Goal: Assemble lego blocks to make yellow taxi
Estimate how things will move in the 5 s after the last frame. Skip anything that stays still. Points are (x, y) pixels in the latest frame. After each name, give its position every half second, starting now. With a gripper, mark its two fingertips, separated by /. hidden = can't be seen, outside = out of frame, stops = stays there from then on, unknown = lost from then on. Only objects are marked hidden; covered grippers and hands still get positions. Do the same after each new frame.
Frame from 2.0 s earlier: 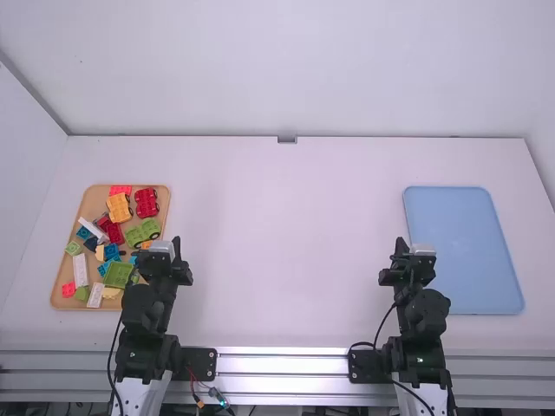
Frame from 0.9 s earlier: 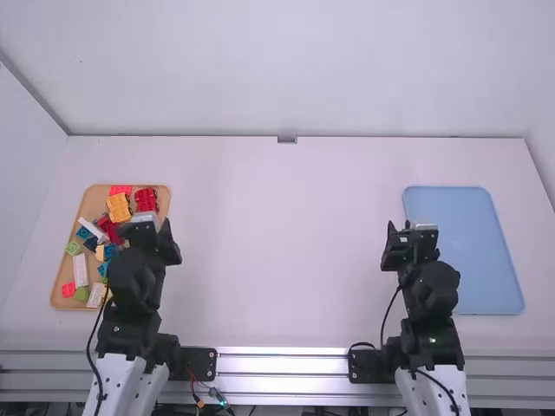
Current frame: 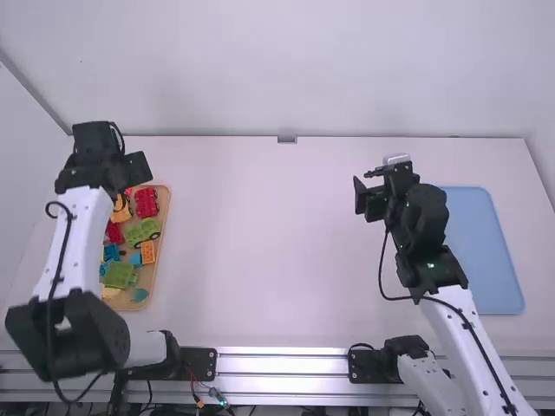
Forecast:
yellow wheeled car base: (119, 207) (119, 207) (119, 207) (119, 207) (119, 208) (120, 208) (121, 209) (121, 207) (155, 191) (258, 231) (284, 252)
robot's left gripper: (106, 177)/(140, 166) (87, 204)/(120, 188) (98, 212)/(126, 200) (104, 216)/(130, 206) (106, 206)/(129, 196) (110, 217)/(132, 207) (113, 223)/(134, 213) (113, 220)/(130, 211) (140, 204)/(159, 201) (252, 223)/(258, 239) (272, 247)/(272, 265)
robot's right gripper: (354, 177)/(390, 168) (342, 168)/(382, 155) (340, 172)/(380, 159) (340, 173)/(380, 160) (340, 174)/(379, 161) (340, 175)/(379, 162) (340, 175)/(379, 162) (340, 175)/(379, 162) (340, 178)/(379, 165) (348, 184)/(390, 170) (352, 191)/(395, 176)

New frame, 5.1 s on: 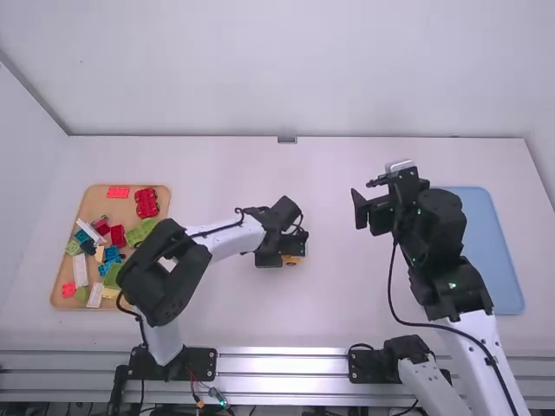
robot's left gripper: (271, 243)/(272, 262) (268, 236)/(269, 269) (202, 193)/(229, 216) (86, 241)/(123, 224) (87, 258)/(107, 251) (87, 254)/(106, 249) (86, 256)/(100, 253) (88, 257)/(102, 254) (92, 260)/(106, 258) stops
robot's right gripper: (351, 190)/(395, 176) (347, 187)/(388, 173) (344, 185)/(386, 170) (341, 181)/(381, 166) (340, 174)/(380, 160) stops

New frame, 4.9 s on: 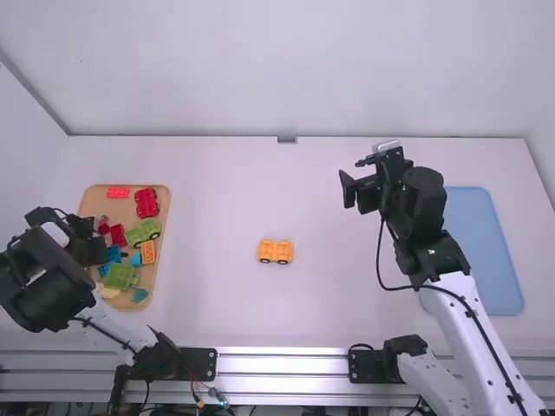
robot's left gripper: (93, 259)/(107, 256) (96, 257)/(107, 255) (95, 257)/(107, 255) (100, 260)/(108, 258) (97, 256)/(102, 254) (131, 184)/(136, 185) (238, 188)/(241, 193) (266, 197)/(268, 202) (277, 197)/(278, 202) (285, 202)/(286, 207) (288, 201)/(290, 207)
robot's right gripper: (339, 172)/(379, 158) (332, 175)/(373, 158) (331, 175)/(371, 158) (332, 175)/(372, 158) (332, 176)/(372, 158) (315, 167)/(348, 151) (295, 184)/(309, 172) (282, 198)/(294, 189) (282, 203)/(293, 198) (280, 205)/(290, 200) (282, 205)/(290, 202)

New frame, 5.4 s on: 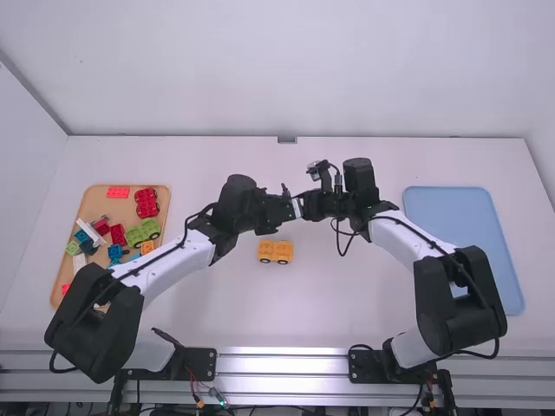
pale yellow curved block: hidden hidden (291, 214) (286, 211) (285, 209) (280, 211) (252, 228) (238, 242) (242, 248) stops
robot's left gripper: (288, 200)/(289, 205) (282, 193)/(293, 229) (275, 183)/(281, 217) (281, 203)/(282, 227) (284, 207)/(284, 219) (284, 209)/(284, 217) (257, 223)/(257, 231) (232, 240)/(233, 247) (235, 245)/(235, 252) (243, 237)/(240, 268) (239, 224)/(239, 256)
robot's right gripper: (283, 204)/(288, 202) (286, 205)/(291, 202) (290, 216)/(292, 207) (286, 215)/(286, 205) (283, 217)/(283, 206) (284, 217)/(284, 203) (289, 228)/(290, 192) stops

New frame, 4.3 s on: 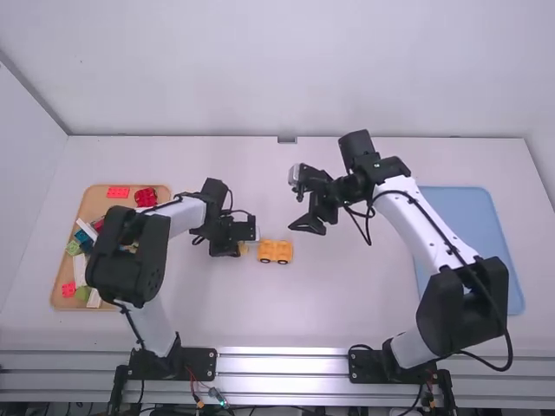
robot's left gripper: (239, 245)/(239, 255) (242, 231)/(240, 262) (245, 234)/(248, 265) (244, 244)/(247, 264) (245, 245)/(246, 261) (245, 246)/(247, 264) (238, 245)/(240, 264) (240, 244)/(242, 261) (241, 248)/(243, 261) (241, 246)/(243, 261) (245, 245)/(247, 256)

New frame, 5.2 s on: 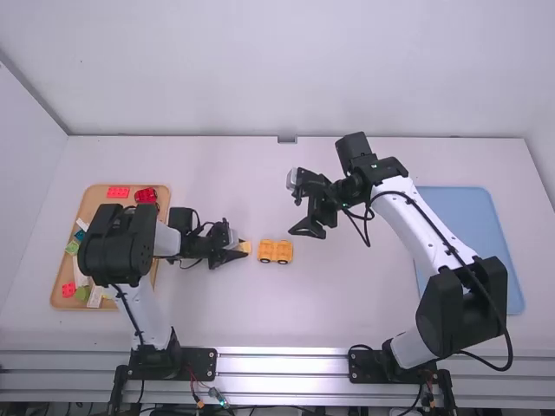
pale yellow curved block: (244, 247) (241, 237) (251, 243) (257, 245) (263, 249) (266, 251) (270, 254) stops
robot's left gripper: (245, 244)/(247, 252) (243, 235)/(245, 242) (254, 239)/(255, 247) (260, 241)/(260, 249) (265, 245)/(265, 253) (267, 245)/(267, 253) (272, 250)/(272, 258) (271, 252)/(271, 260) (271, 253)/(271, 261) (271, 252)/(271, 263) (269, 247)/(269, 262)
robot's right gripper: (290, 231)/(292, 196) (291, 229)/(294, 194) (287, 250)/(290, 214) (276, 267)/(280, 235) (276, 266)/(278, 240) (274, 262)/(275, 245) (277, 268)/(277, 250) stops

